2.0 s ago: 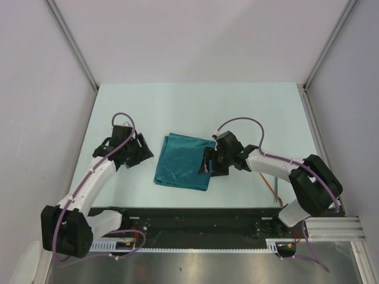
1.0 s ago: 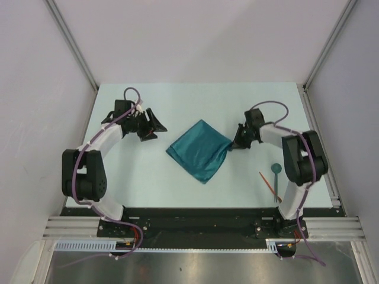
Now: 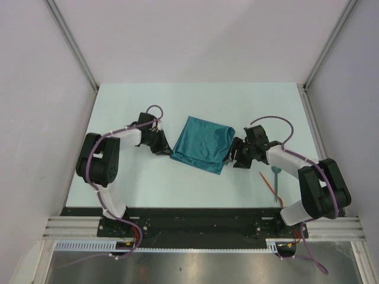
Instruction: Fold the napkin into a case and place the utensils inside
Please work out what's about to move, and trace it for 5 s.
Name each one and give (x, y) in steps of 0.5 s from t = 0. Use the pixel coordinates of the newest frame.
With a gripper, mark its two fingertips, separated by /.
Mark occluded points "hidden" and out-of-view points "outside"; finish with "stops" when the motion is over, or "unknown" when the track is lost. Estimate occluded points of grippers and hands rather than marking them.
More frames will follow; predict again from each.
teal cloth napkin: (203, 145) (204, 150) (204, 151) stops
robot's left gripper: (171, 154)/(172, 154) (177, 176)/(181, 174) (179, 166)/(186, 163) (181, 172)/(187, 169) (183, 171)/(183, 171) (179, 175)/(179, 175) stops
robot's right gripper: (224, 161)/(233, 165) (228, 162)/(236, 166) (231, 165)/(232, 166) (230, 165)/(230, 165) (231, 171)/(231, 171) (232, 171)/(232, 171) (226, 167)/(230, 169) (227, 167)/(231, 168) (224, 168)/(227, 168) (226, 160)/(226, 160) (226, 165)/(226, 165)

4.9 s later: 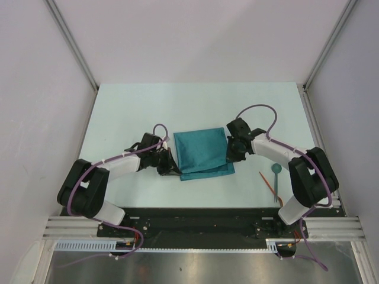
robot's left gripper: (181, 173)/(181, 173) (177, 177)/(182, 174) (176, 174)/(183, 171) (179, 173)/(180, 173) (179, 173)/(179, 173) (179, 174)/(179, 174) (179, 173)/(179, 173) (180, 172)/(180, 172) (183, 174)/(183, 174) (182, 178)/(182, 178) (173, 177)/(176, 176)
robot's right gripper: (228, 162)/(228, 162) (225, 170)/(225, 170) (224, 170)/(224, 170) (225, 168)/(228, 169) (226, 168)/(230, 170) (225, 170)/(230, 171) (226, 171)/(227, 171) (229, 163)/(229, 163) (232, 168)/(232, 168) stops

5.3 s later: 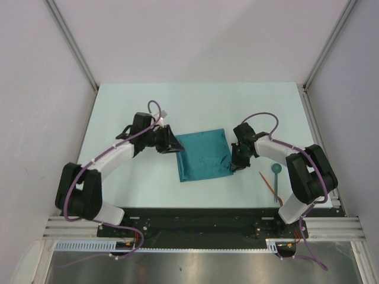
robot's left gripper: (181, 151)/(185, 149) (186, 174)/(187, 174) (181, 176)/(181, 176) (186, 168)/(187, 167) (182, 181)/(182, 181) (182, 182)/(182, 182) (181, 182)/(181, 182) (181, 182)/(181, 182) (181, 169)/(182, 168) (182, 169)/(182, 169) (179, 159)/(180, 158)
robot's right gripper: (231, 170)/(232, 170) (227, 156)/(233, 158) (225, 165)/(227, 166) (193, 147)/(196, 148) (179, 157)/(179, 157) (178, 164)/(178, 164) (175, 161)/(175, 161) (176, 154)/(176, 154) (189, 147)/(192, 149) (217, 169)/(219, 170) (216, 156)/(218, 157)

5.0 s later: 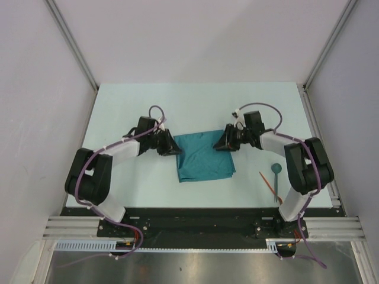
robot's left gripper: (181, 152)/(182, 152) (179, 146)/(180, 145) (177, 145)/(181, 143) (183, 172)/(185, 171) (180, 175)/(182, 174) (180, 175)/(182, 174) (180, 175)/(182, 174) (179, 174)/(183, 173) (183, 177)/(185, 176) (183, 182)/(184, 182) (182, 182)/(184, 181)
robot's right gripper: (214, 147)/(216, 149) (210, 131)/(213, 133) (217, 127)/(221, 131) (222, 154)/(228, 157) (229, 165)/(233, 166) (230, 170)/(235, 171) (230, 169)/(232, 169) (229, 166)/(229, 166) (224, 163)/(224, 163) (199, 146)/(199, 146) (186, 140)/(186, 140)

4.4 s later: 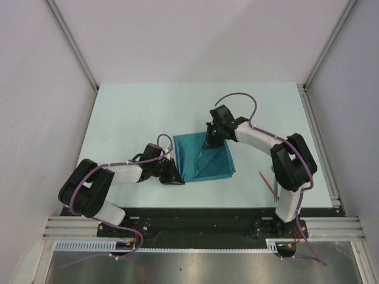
robot's left gripper: (183, 183)/(184, 182) (182, 182)/(183, 181) (182, 182)/(183, 181) (179, 179)/(181, 178) (181, 169)/(183, 169) (184, 169)/(185, 168) (183, 172)/(184, 171) (181, 174)/(183, 174) stops
robot's right gripper: (204, 148)/(204, 148) (187, 140)/(187, 140) (185, 139)/(185, 139) (182, 138)/(182, 138) (182, 138)/(182, 138) (180, 137)/(180, 137) (180, 138)/(180, 138) (183, 129)/(186, 130) (205, 133)/(207, 134) (216, 132)/(217, 133) (216, 127)/(217, 128)

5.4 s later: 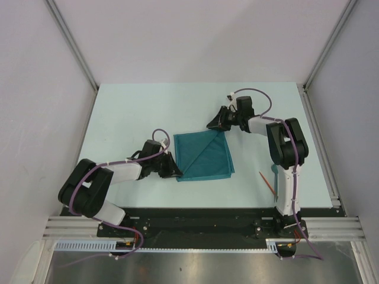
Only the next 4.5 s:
robot's left gripper: (181, 174)/(182, 174) (180, 176)/(182, 175) (188, 145)/(190, 143) (178, 144)/(181, 142) (154, 130)/(160, 124) (140, 146)/(147, 139) (141, 147)/(147, 141) (143, 148)/(149, 142) (143, 148)/(148, 142) (144, 151)/(153, 142)
robot's right gripper: (208, 126)/(209, 127) (214, 125)/(216, 126) (205, 127)/(209, 129) (186, 154)/(191, 154) (167, 164)/(177, 160) (175, 176)/(185, 172) (172, 173)/(181, 169) (176, 175)/(181, 172) (177, 177)/(184, 174) (181, 175)/(181, 175)

